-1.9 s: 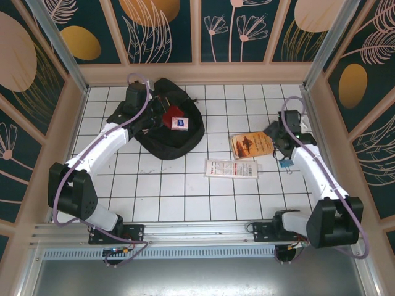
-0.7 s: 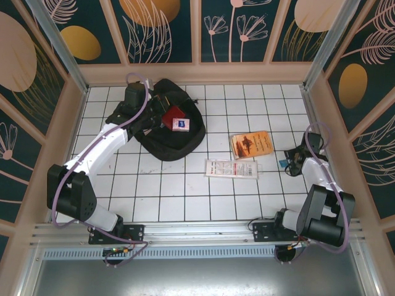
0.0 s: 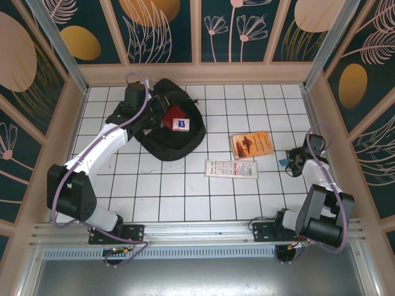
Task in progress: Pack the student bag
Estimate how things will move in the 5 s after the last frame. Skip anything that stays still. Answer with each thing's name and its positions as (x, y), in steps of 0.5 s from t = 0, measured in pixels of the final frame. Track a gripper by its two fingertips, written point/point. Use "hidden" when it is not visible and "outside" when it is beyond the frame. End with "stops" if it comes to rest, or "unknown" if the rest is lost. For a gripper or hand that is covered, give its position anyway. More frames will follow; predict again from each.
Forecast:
blue binder clip: (285, 163) (280, 141) (221, 129) (173, 121) hidden hidden (161, 125) (161, 125) (161, 125) hidden hidden
robot's left gripper: (165, 102)/(165, 102) (164, 102)/(165, 102) (164, 102)/(165, 101) (164, 102)/(165, 101) (164, 102)/(165, 102) (165, 101)/(166, 101) (164, 101)/(164, 101) (163, 101)/(164, 101) (164, 102)/(165, 102) (164, 111)/(165, 111) (170, 127)/(171, 127)
robot's right gripper: (291, 160)/(291, 161) (287, 138)/(287, 138) (215, 113)/(215, 113) (179, 120)/(179, 121) (161, 113)/(161, 113) (157, 110)/(161, 117) (168, 109)/(173, 115) (203, 107)/(210, 110) (249, 131)/(259, 139) (262, 156)/(271, 169) (251, 160)/(260, 172)

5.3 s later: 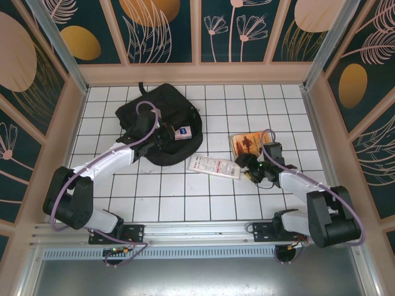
clear flat stationery pack: (215, 166) (209, 165) (206, 165) (207, 160) (211, 147) (204, 129) (189, 124) (175, 114) (168, 113) stops
robot's left gripper: (171, 132)/(172, 131) (173, 133)/(173, 133) (173, 133)/(174, 133) (171, 126)/(171, 126) (160, 107)/(161, 107) (160, 104)/(161, 104) (160, 100)/(161, 100) (161, 101)/(162, 101) stops
robot's right gripper: (236, 162)/(245, 172) (230, 165)/(235, 171) (226, 167)/(227, 168) (228, 161)/(228, 162) (234, 138)/(234, 138) (225, 127)/(225, 127) (206, 121)/(206, 122) (189, 111)/(189, 111) (186, 113)/(186, 113) (176, 112)/(182, 117) (184, 109)/(198, 115)

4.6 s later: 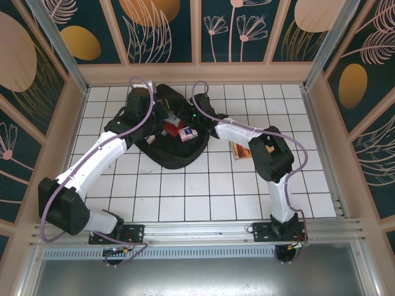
black backpack: (165, 126) (166, 126) (166, 127) (166, 127) (163, 126) (160, 123) (158, 123) (162, 124) stops
orange paperback book: (252, 145) (252, 145) (252, 145) (243, 143) (231, 137) (220, 129) (210, 117) (204, 113) (205, 112) (207, 111) (207, 109)
robot's left gripper: (163, 103)/(164, 103) (163, 103)/(164, 103) (168, 105)/(169, 105) (173, 107)/(174, 107) (183, 115)/(184, 114) stops
robot's right gripper: (177, 112)/(184, 118) (196, 113)/(210, 119) (264, 130)/(277, 143) (253, 138)/(265, 151) (234, 139)/(245, 150) (229, 124)/(239, 133) (207, 100)/(217, 108) (195, 107)/(207, 112) (194, 114)/(209, 115) (203, 110)/(210, 109) (207, 104)/(211, 103)

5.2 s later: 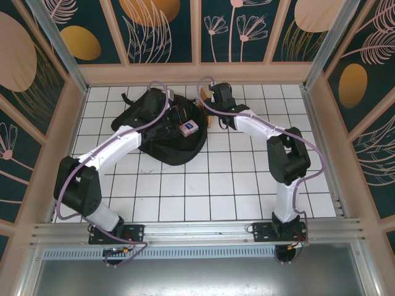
black backpack: (162, 125) (169, 127) (180, 127) (178, 129) (180, 128) (181, 126) (182, 126) (181, 126) (179, 126) (177, 127) (176, 130)
clear flat stationery pack: hidden (177, 116) (185, 117) (184, 120) hidden hidden hidden hidden hidden (185, 119) (185, 121)
orange paperback book: (206, 108) (223, 87) (221, 119) (209, 118) (199, 117) (189, 115) (183, 115) hidden hidden hidden hidden
small pink and blue box: (189, 128) (194, 129) hidden (209, 131) (212, 127) (214, 123) (214, 124) (212, 124) hidden (207, 129) (207, 131)
red wallet: hidden (183, 125) (194, 126) (191, 128) hidden hidden hidden hidden (190, 126) (191, 128) (191, 130)
robot's left gripper: (182, 114)/(183, 114) (181, 109)/(182, 109) (179, 98)/(180, 98) (180, 98)/(181, 98) (182, 98)/(183, 97) (183, 96)/(184, 95) (183, 95)/(184, 95) (182, 94)/(183, 94) (181, 94)/(182, 94) (178, 95)/(179, 95) (174, 100)/(175, 99)
robot's right gripper: (208, 103)/(212, 103) (230, 84)/(234, 85) (233, 117)/(236, 119) (222, 117)/(224, 120) (210, 115)/(212, 119) (191, 119)/(193, 122) (185, 121)/(187, 124) (178, 120)/(181, 125) (182, 115)/(189, 125) (188, 111)/(197, 118) (217, 109)/(227, 113)

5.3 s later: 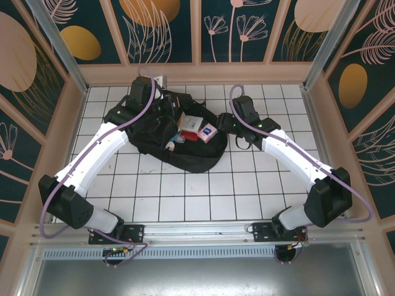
black backpack: (175, 131) (174, 136) (180, 139) (179, 139) (179, 141) (184, 141) (192, 143) (197, 144) (197, 144) (193, 140) (184, 133)
clear flat stationery pack: (185, 122) (185, 129) (187, 133) hidden hidden hidden hidden hidden hidden hidden hidden
small pink and blue box: (207, 133) (204, 143) (203, 146) hidden hidden (202, 161) (203, 165) (203, 170) (203, 170) hidden hidden
red wallet: (190, 131) (188, 138) (188, 141) hidden hidden hidden hidden hidden hidden hidden hidden
robot's left gripper: (175, 102)/(176, 102) (176, 116)/(177, 116) (168, 129)/(184, 129) (135, 147)/(151, 136) (137, 155)/(149, 139) (149, 132)/(163, 118) (178, 112)/(193, 105) (138, 106)/(158, 96) (130, 126)/(149, 116) (122, 119)/(142, 107) (151, 129)/(169, 125)
robot's right gripper: (222, 121)/(233, 124) (216, 144)/(224, 145) (223, 134)/(235, 136) (205, 102)/(215, 105) (202, 116)/(212, 120) (212, 137)/(221, 142) (208, 151)/(218, 154) (218, 153)/(231, 156) (226, 175)/(227, 175) (181, 171)/(181, 171) (189, 154)/(194, 153)

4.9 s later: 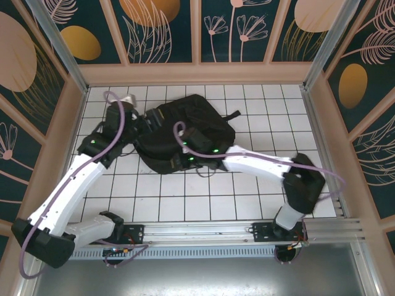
robot's left gripper: (138, 122)/(157, 115) (175, 149)/(189, 149) (181, 153)/(191, 155) (185, 159)/(190, 159) (188, 157)/(188, 157) (188, 156)/(189, 156) (189, 156)/(189, 156) (190, 155)/(190, 155) (190, 154)/(190, 154) (187, 153)/(187, 153) (185, 156)/(185, 156)
robot's right gripper: (174, 163)/(178, 162) (220, 143)/(225, 144) (222, 148)/(226, 149) (222, 151)/(227, 152) (214, 154)/(222, 162) (202, 153)/(206, 160) (199, 150)/(202, 157) (203, 146)/(205, 155) (199, 148)/(199, 151) (204, 149)/(204, 149) (214, 148)/(214, 148)

